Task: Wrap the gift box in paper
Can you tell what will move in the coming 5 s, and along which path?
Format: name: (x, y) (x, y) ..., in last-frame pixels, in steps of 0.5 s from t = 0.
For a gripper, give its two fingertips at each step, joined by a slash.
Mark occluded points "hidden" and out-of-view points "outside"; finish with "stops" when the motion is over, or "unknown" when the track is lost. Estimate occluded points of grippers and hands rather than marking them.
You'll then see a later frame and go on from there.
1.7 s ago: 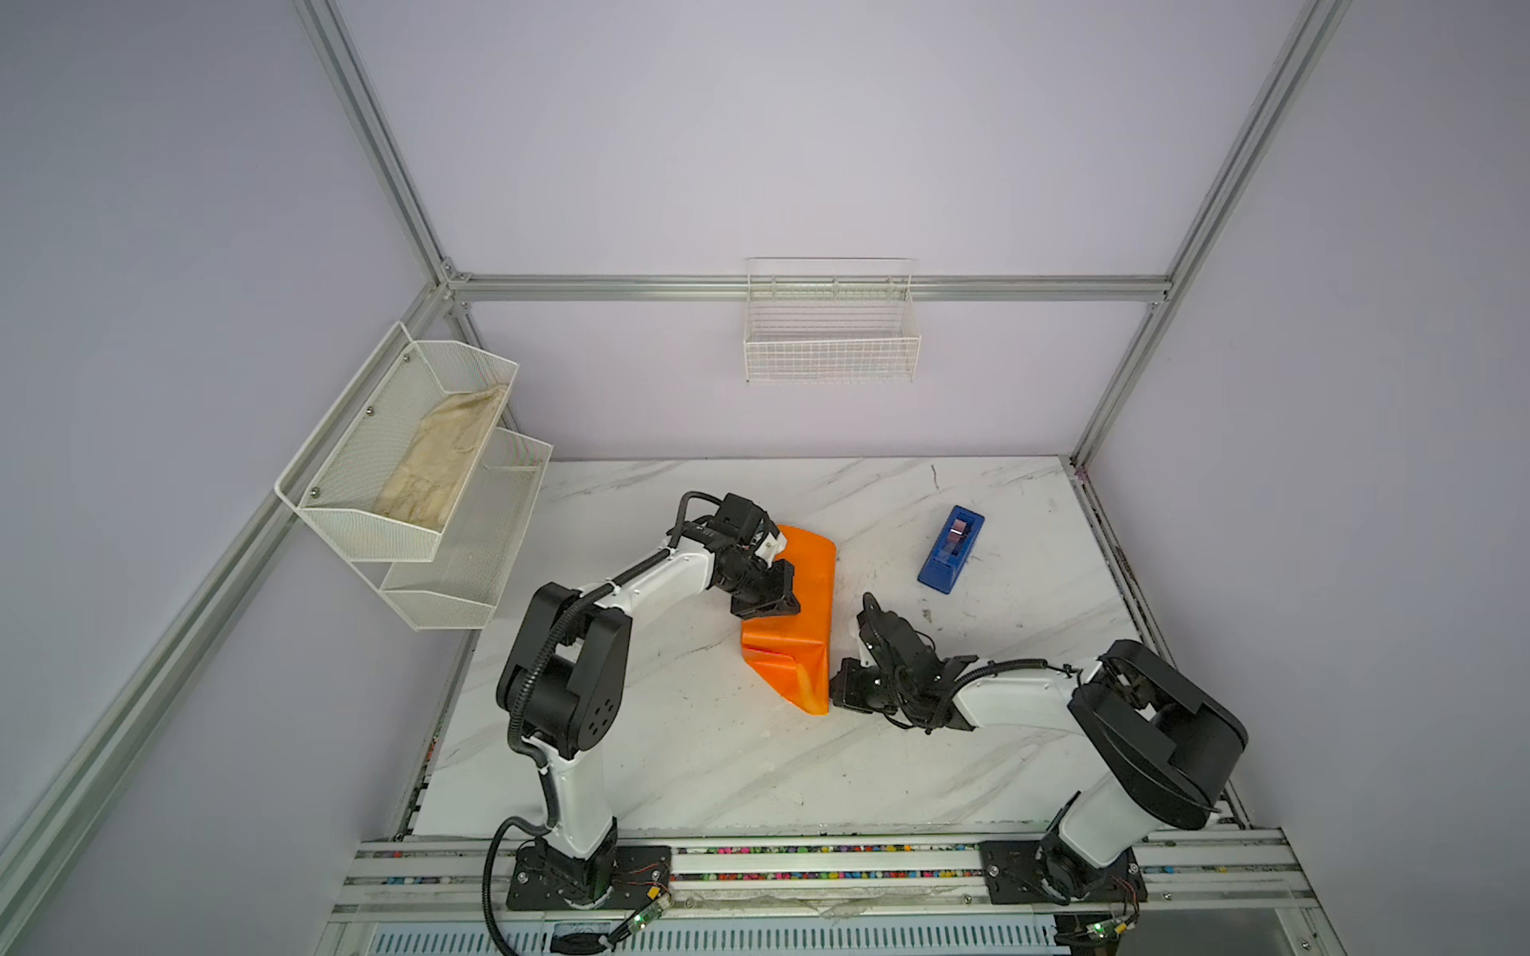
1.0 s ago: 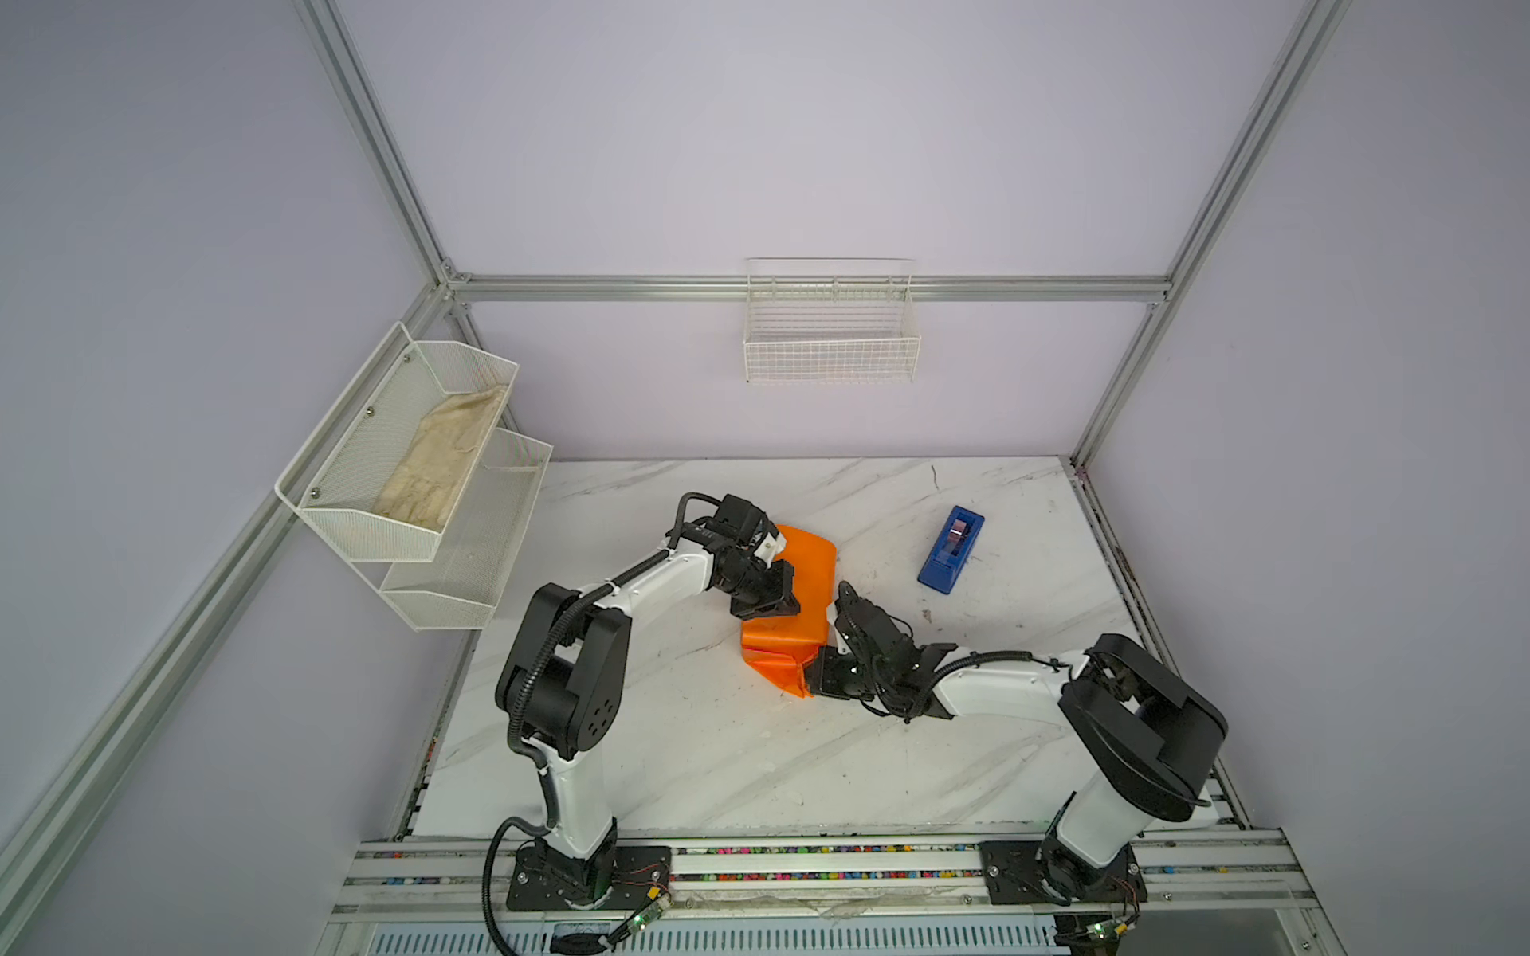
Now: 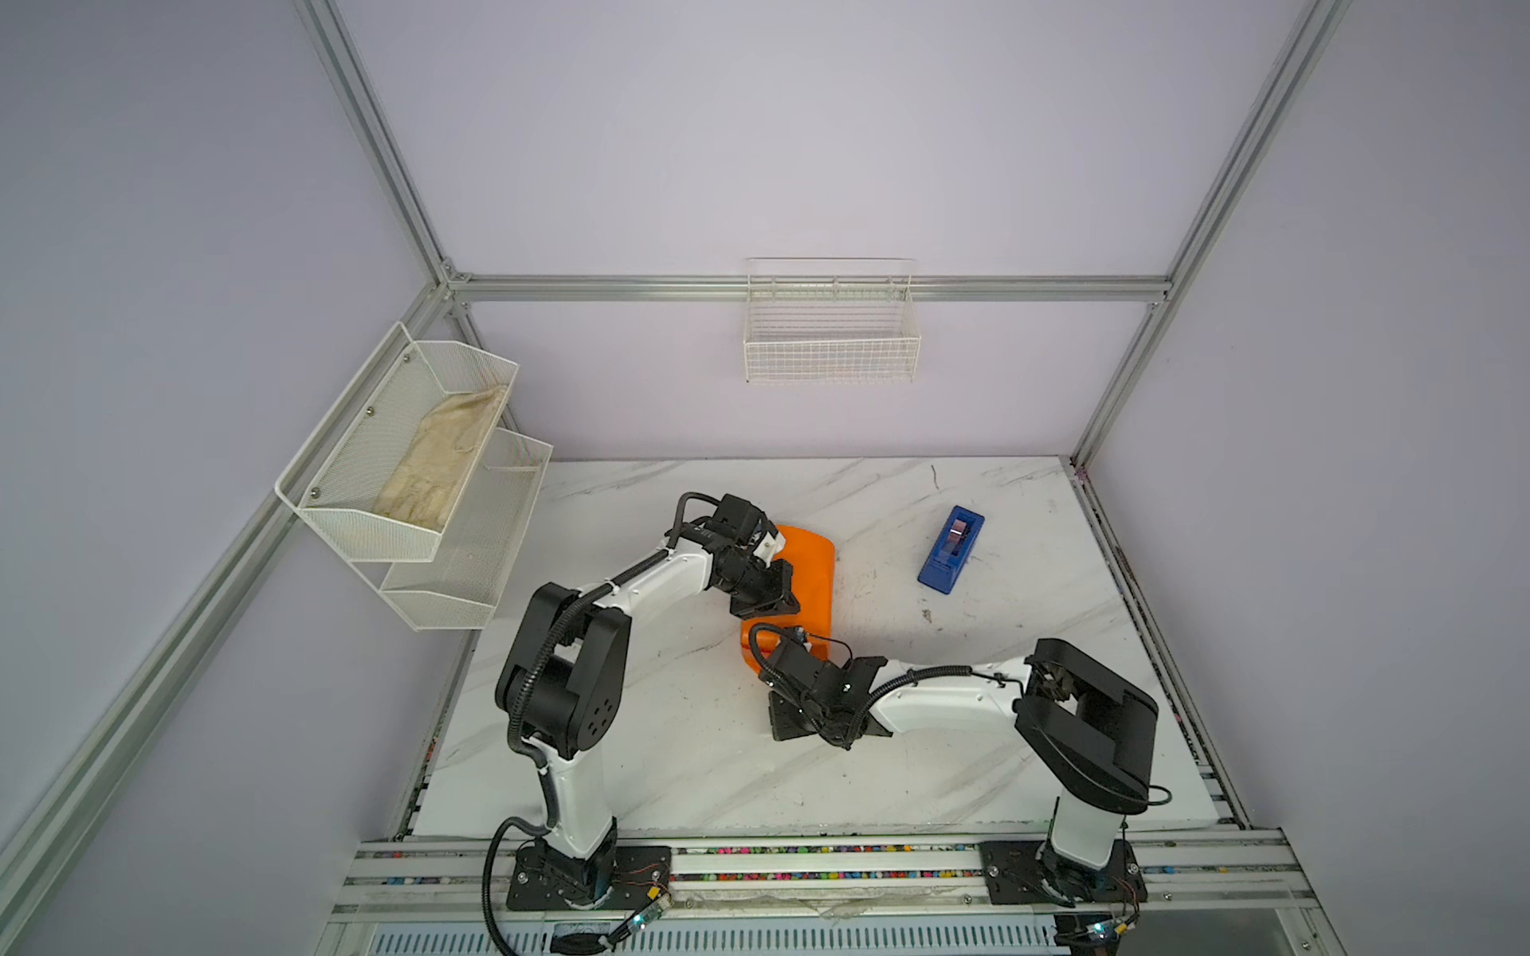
robot's left gripper: (796, 611)/(797, 611) (795, 612)/(796, 612) (795, 612)/(796, 612) (795, 612)/(796, 612) (795, 612)/(796, 612) (795, 612)/(796, 612) (769, 612)/(774, 611) (745, 690)/(751, 687) (769, 713)/(775, 705) (767, 699)/(775, 689) (772, 688)/(775, 684)
robot's right gripper: (783, 713)/(784, 713) (837, 659)/(838, 660) (813, 681)/(814, 681) (795, 678)/(795, 678) (792, 667)/(793, 667) stops

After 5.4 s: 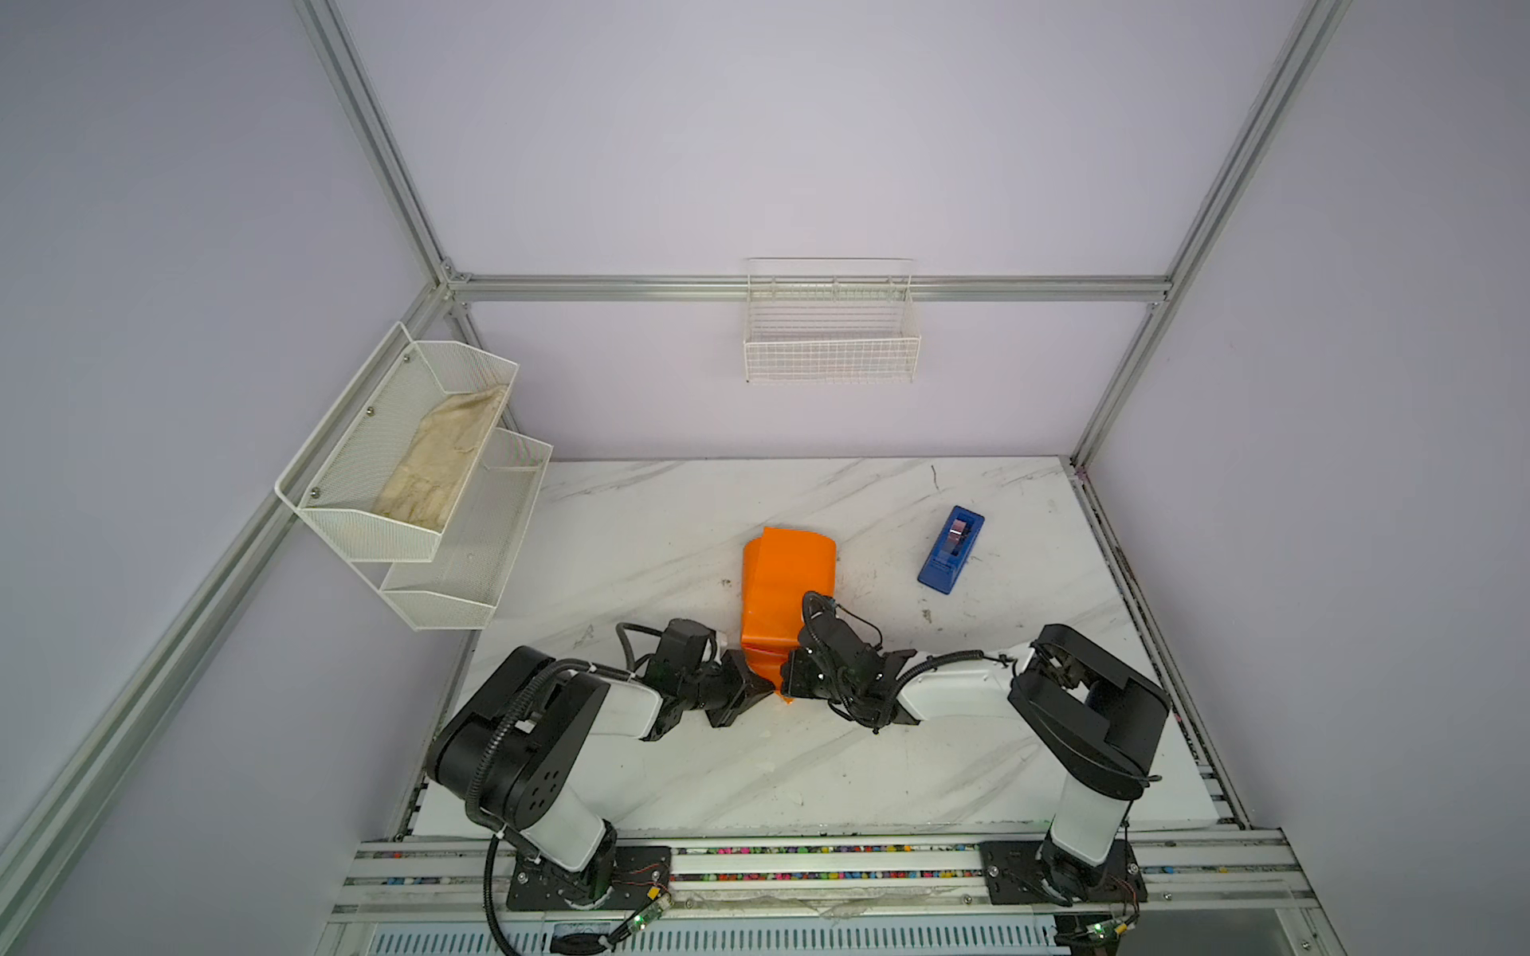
robot's left gripper: (772, 688)/(772, 687) (765, 686)/(766, 686) (765, 682)/(766, 681) (766, 678)/(767, 677) (763, 679)/(766, 675) (758, 584)/(778, 583) (776, 584)/(791, 606) (796, 631)/(800, 665) (794, 636)/(795, 675) stops
robot's right gripper: (783, 669)/(784, 669) (796, 666)/(796, 667) (796, 686)/(811, 704) (792, 675)/(796, 691) (795, 678)/(795, 678) (804, 687)/(804, 688) (815, 693)/(815, 694) (818, 692)/(818, 693) (818, 691)/(818, 692) (813, 677)/(813, 677) (818, 671)/(818, 671)

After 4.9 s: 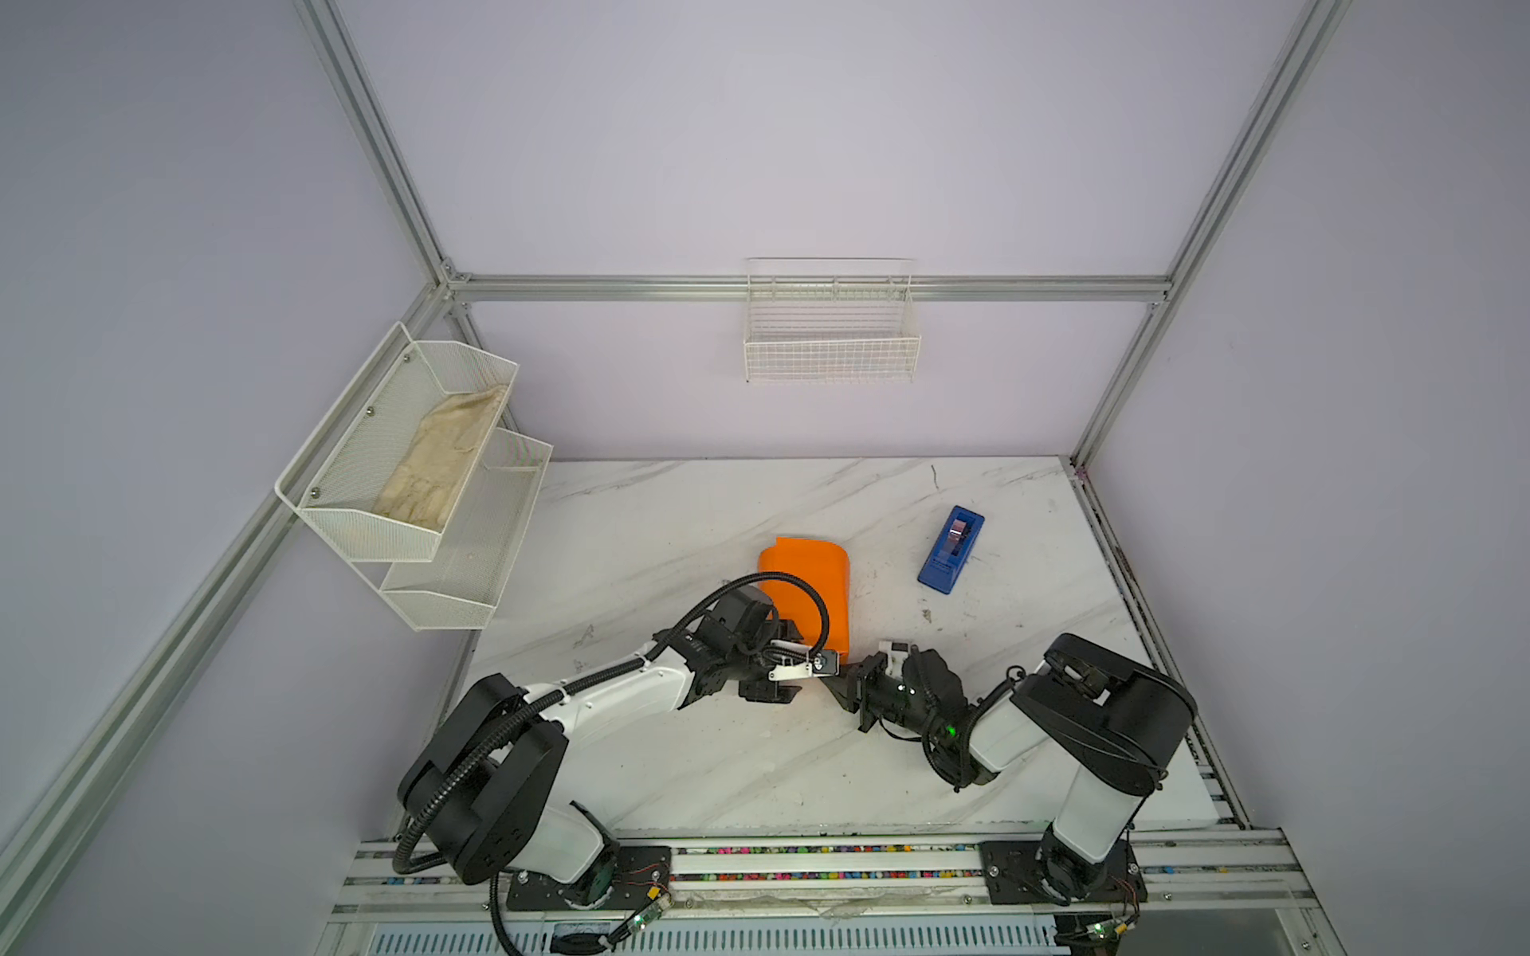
robot's left gripper: (801, 642)/(799, 687) (801, 633)/(801, 683) (800, 626)/(803, 664) (800, 625)/(802, 662) (800, 625)/(803, 661) (800, 625)/(803, 660) (801, 625)/(806, 658) (783, 614)/(791, 661) (779, 606)/(787, 652) (782, 605)/(789, 637) (783, 604)/(791, 635)
robot's right gripper: (818, 671)/(818, 672) (819, 670)/(819, 671) (819, 668)/(819, 673) (831, 671)/(832, 675) (821, 680)/(821, 680) (815, 655)/(816, 655) (816, 650)/(816, 650) (812, 644)/(812, 644) (812, 645)/(812, 646) (832, 634)/(833, 634) (845, 624)/(845, 624)

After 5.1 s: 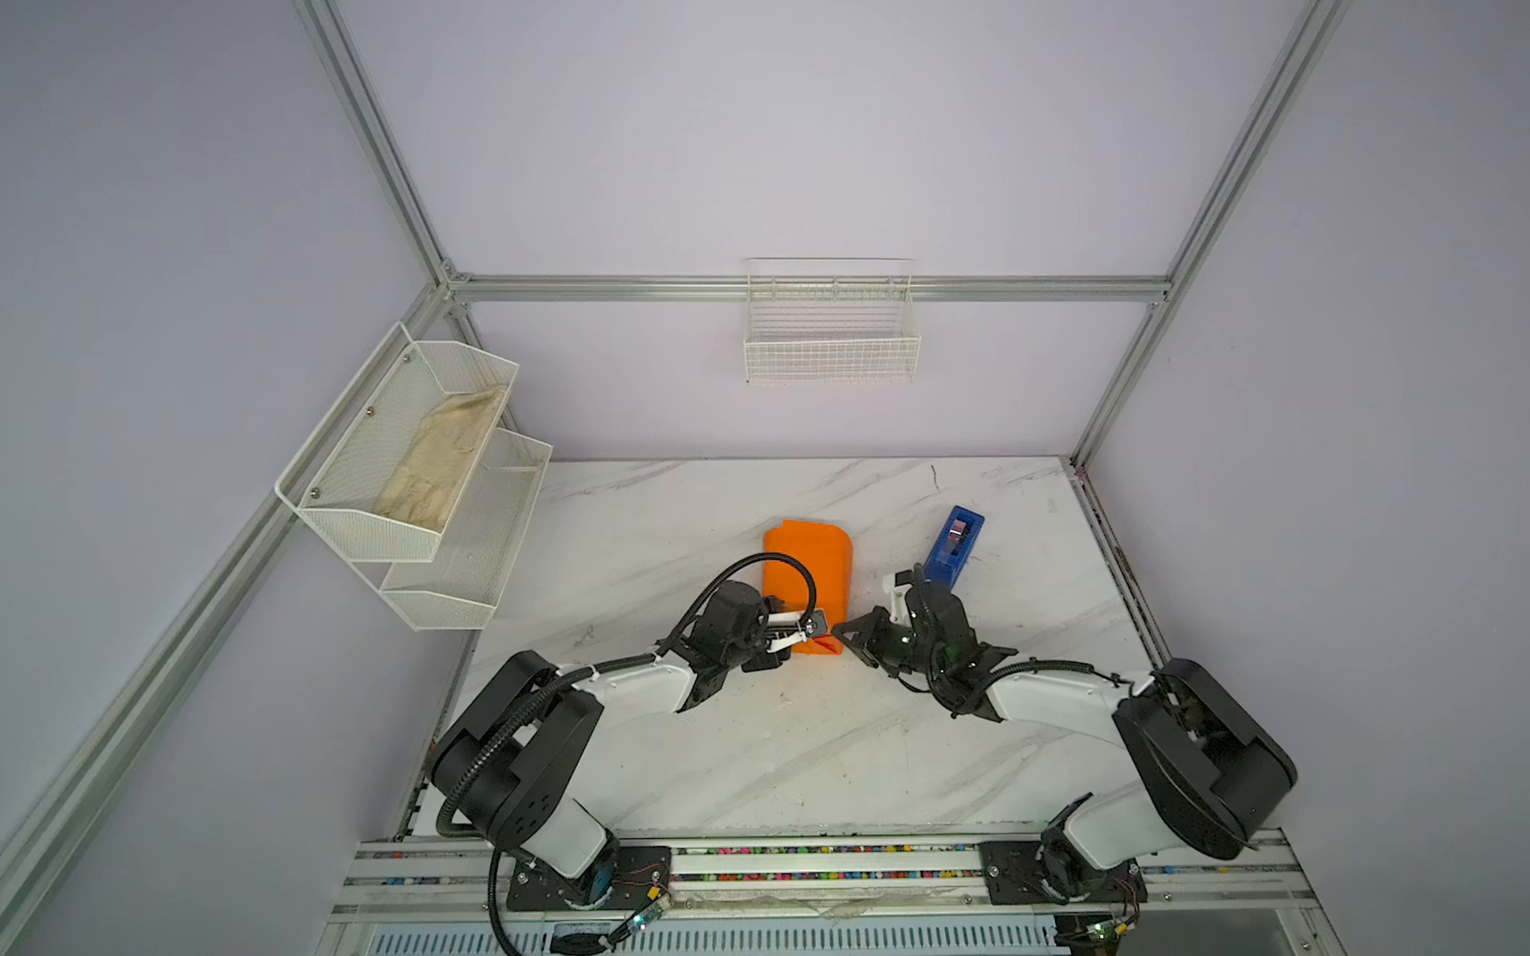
robot's right gripper: (833, 632)/(833, 632) (830, 648)/(831, 648) (812, 675)/(812, 675) (805, 644)/(806, 644) (805, 643)/(805, 644) (867, 590)/(867, 590) (966, 543)/(970, 551) (947, 550)/(951, 561) (945, 539)/(946, 541) (939, 543)/(939, 543) (921, 585)/(921, 585)

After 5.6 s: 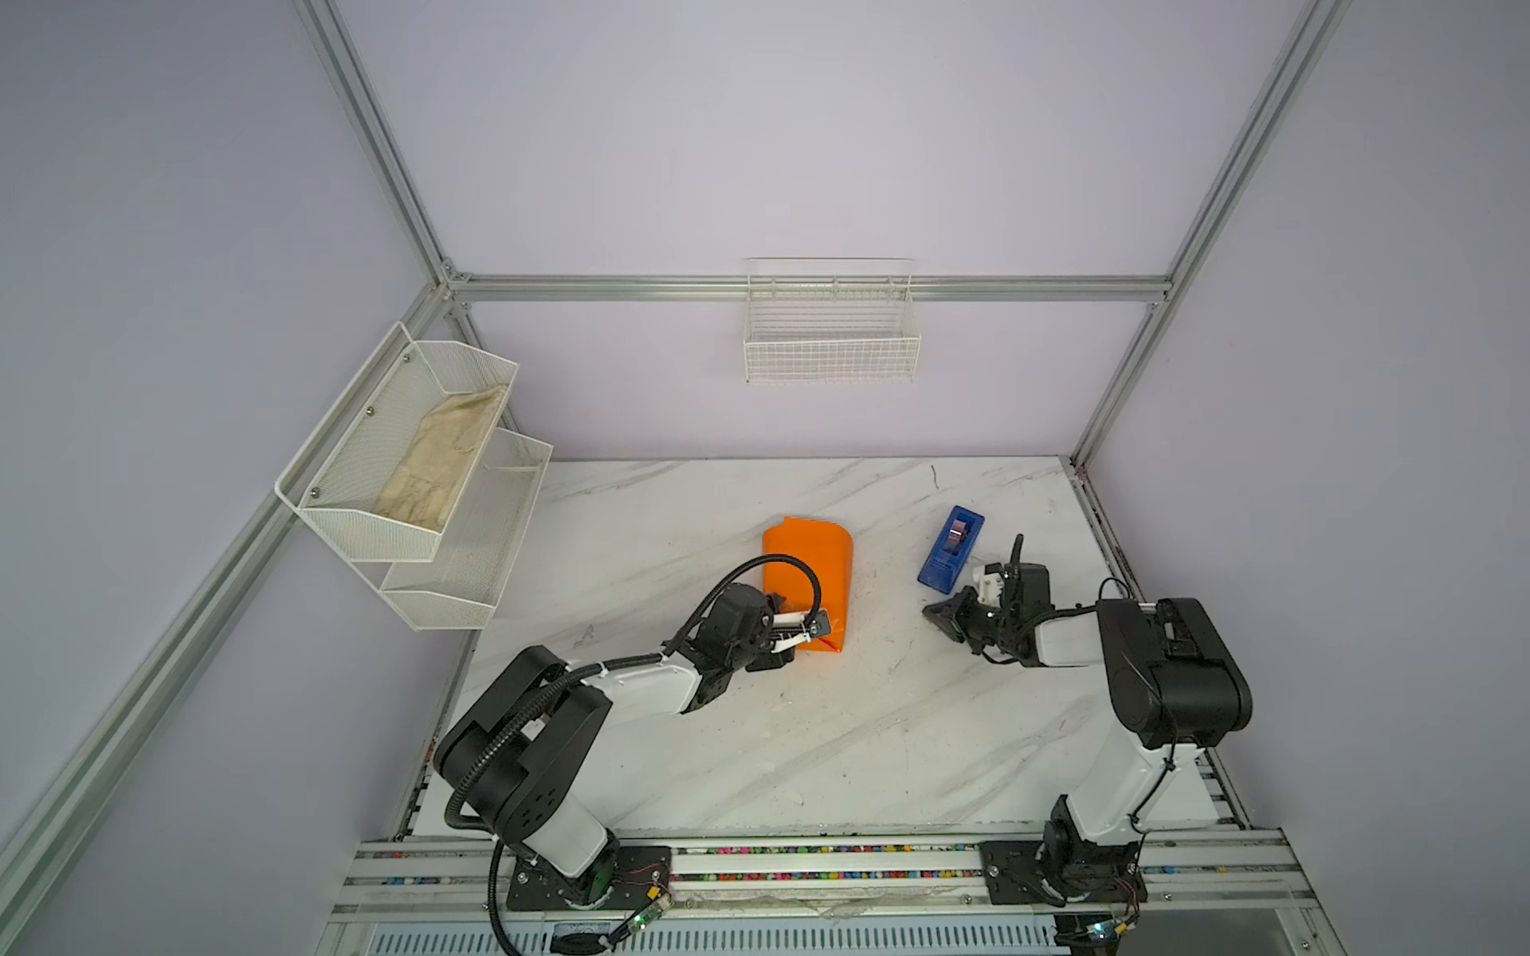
robot's right gripper: (926, 615)/(926, 615) (912, 598)/(912, 598) (840, 617)/(840, 617) (821, 636)/(821, 636) (818, 666)/(818, 666) (801, 648)/(802, 648) (817, 645)/(817, 645) (832, 647)/(833, 647) (823, 642)/(824, 643) (805, 638)/(805, 638) (800, 646)/(800, 646)

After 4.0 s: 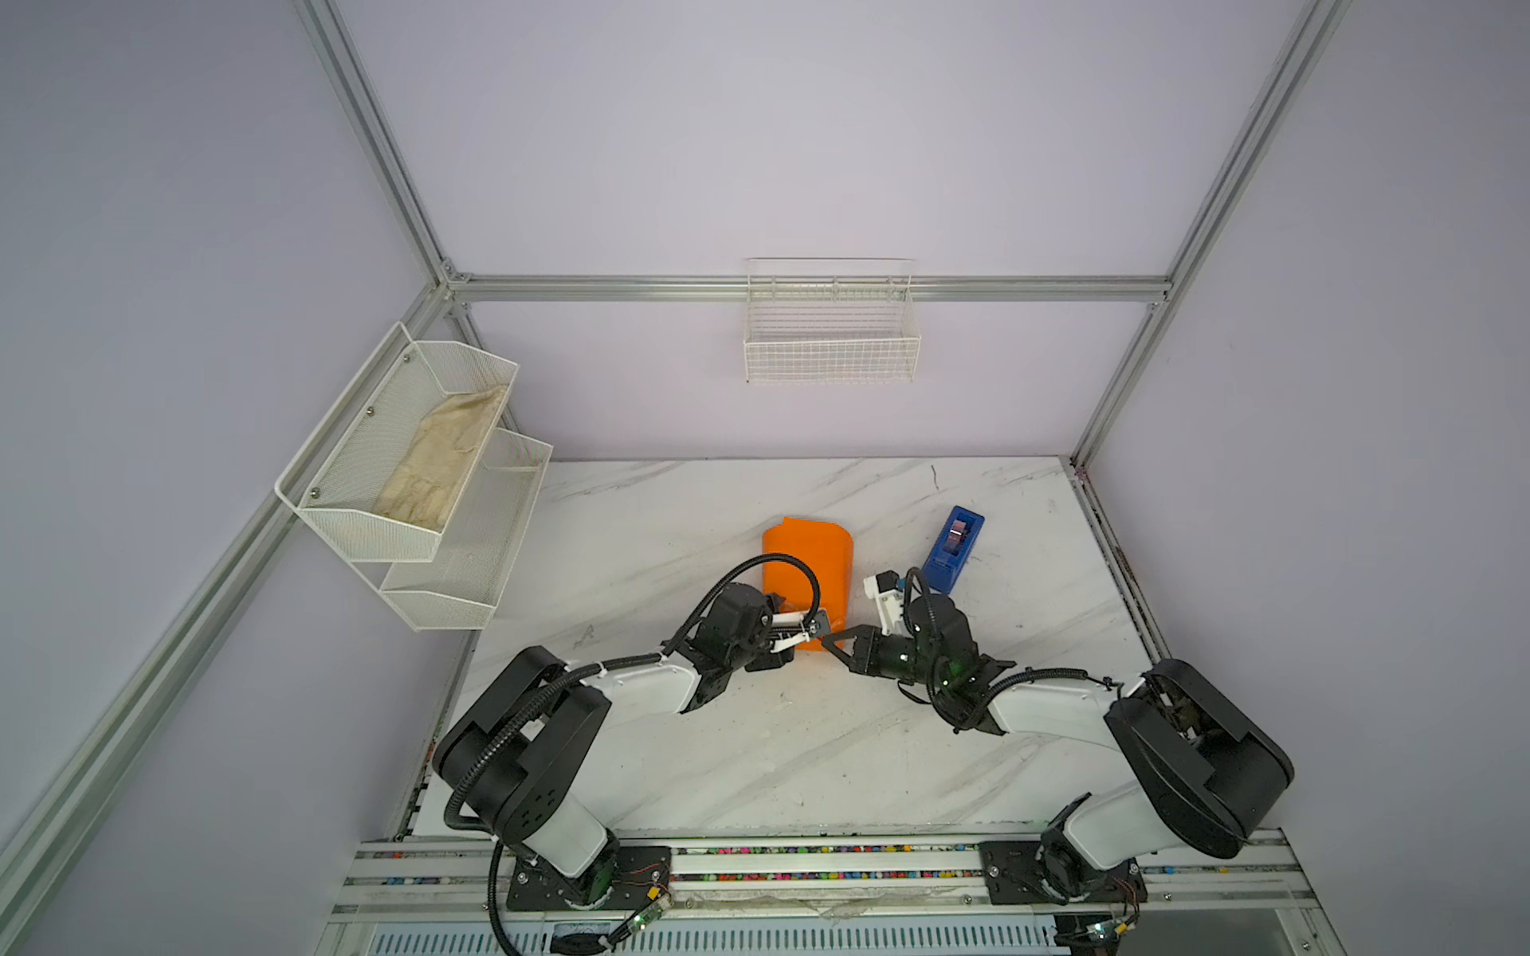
robot's left gripper: (783, 601)/(792, 636) (783, 602)/(793, 636) (783, 601)/(792, 636) (783, 601)/(792, 636) (783, 604)/(792, 639) (790, 602)/(799, 640) (792, 611)/(797, 653) (793, 598)/(800, 640) (782, 556)/(798, 596) (779, 567)/(794, 608) (788, 578)/(802, 619)

